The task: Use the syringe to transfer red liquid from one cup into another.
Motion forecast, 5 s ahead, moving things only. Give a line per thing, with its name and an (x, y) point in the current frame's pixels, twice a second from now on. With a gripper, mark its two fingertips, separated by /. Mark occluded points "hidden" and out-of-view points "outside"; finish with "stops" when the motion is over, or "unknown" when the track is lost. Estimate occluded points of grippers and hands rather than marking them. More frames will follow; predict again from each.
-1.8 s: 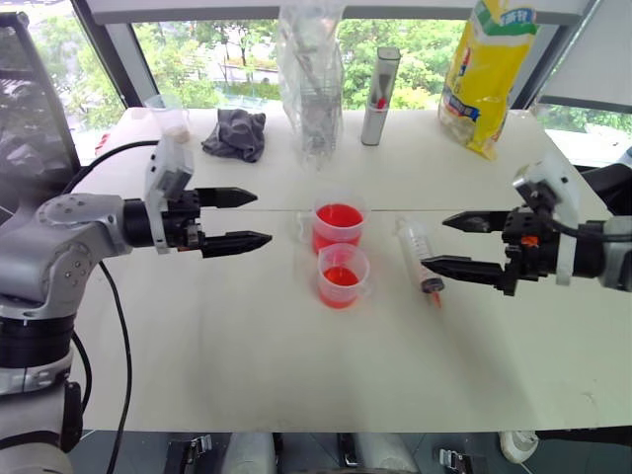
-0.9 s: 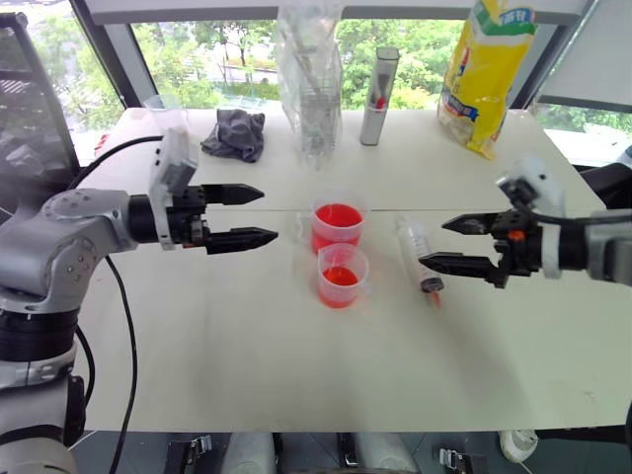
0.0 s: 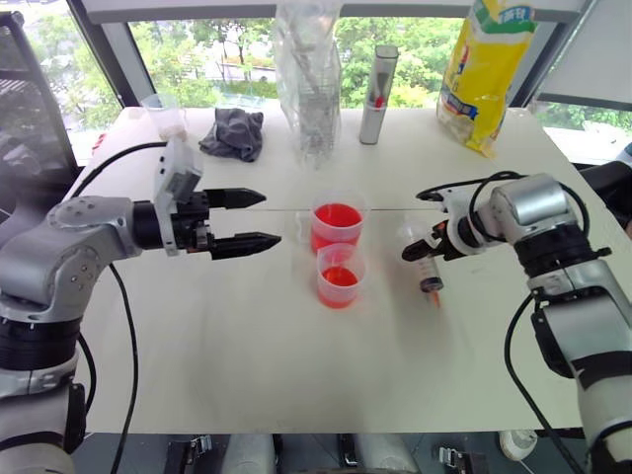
clear syringe with orange tip: (420, 259) (427, 222) (392, 143) (349, 135) (336, 168) (334, 179) (334, 184) (337, 183) (342, 181) stops
left gripper: (267, 199)/(281, 238) (268, 185)/(284, 225) (270, 164)/(287, 202) (275, 152)/(291, 190) (293, 142)/(309, 183) (319, 134)/(335, 175) (339, 140)/(348, 162) (351, 146)/(354, 149) (357, 137)/(360, 141) (360, 129)/(363, 133) (360, 124)/(363, 129)
right gripper: (402, 257)/(418, 248) (407, 220)/(422, 215) (370, 146)/(394, 135) (330, 136)/(358, 125) (319, 167)/(345, 156) (318, 180)/(343, 167) (317, 185)/(343, 173) (320, 184)/(346, 174) (325, 183)/(351, 173) stops

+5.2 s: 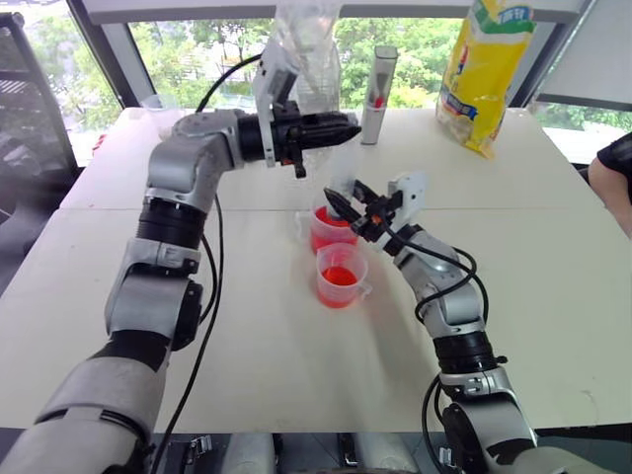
clear syringe with orange tip: (343, 181) (340, 175) (336, 167) (352, 148) (353, 178) (352, 193) (353, 193) (355, 194) (350, 200) (349, 203) (347, 206)
left gripper: (359, 123)/(362, 128) (334, 100)/(354, 139) (279, 98)/(303, 132) (275, 96)/(299, 127) (298, 88)/(316, 119) (326, 87)/(338, 122) (351, 103)/(359, 136) (369, 124)/(371, 129) (365, 132)/(367, 137) (364, 138)/(366, 143) (363, 143)/(365, 148)
right gripper: (324, 188)/(350, 179) (322, 182)/(349, 171) (318, 176)/(345, 163) (329, 170)/(362, 154) (330, 202)/(363, 184) (331, 214)/(362, 195) (333, 214)/(363, 196) (336, 213)/(365, 196) (330, 216)/(360, 199) (328, 215)/(358, 197) (325, 214)/(357, 196)

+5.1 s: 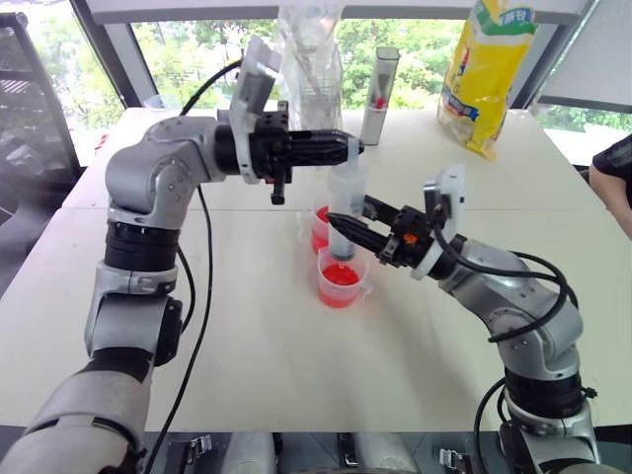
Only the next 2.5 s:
clear syringe with orange tip: (347, 206) (349, 203) (355, 190) (383, 148) (414, 171) (427, 255)
left gripper: (362, 144)/(364, 149) (358, 128)/(361, 162) (317, 122)/(327, 164) (293, 147)/(307, 184) (288, 166)/(304, 203) (289, 175)/(305, 214)
right gripper: (325, 214)/(357, 196) (326, 213)/(357, 197) (332, 198)/(366, 182) (361, 158)/(392, 144) (393, 171)/(417, 161) (409, 247)/(425, 238)

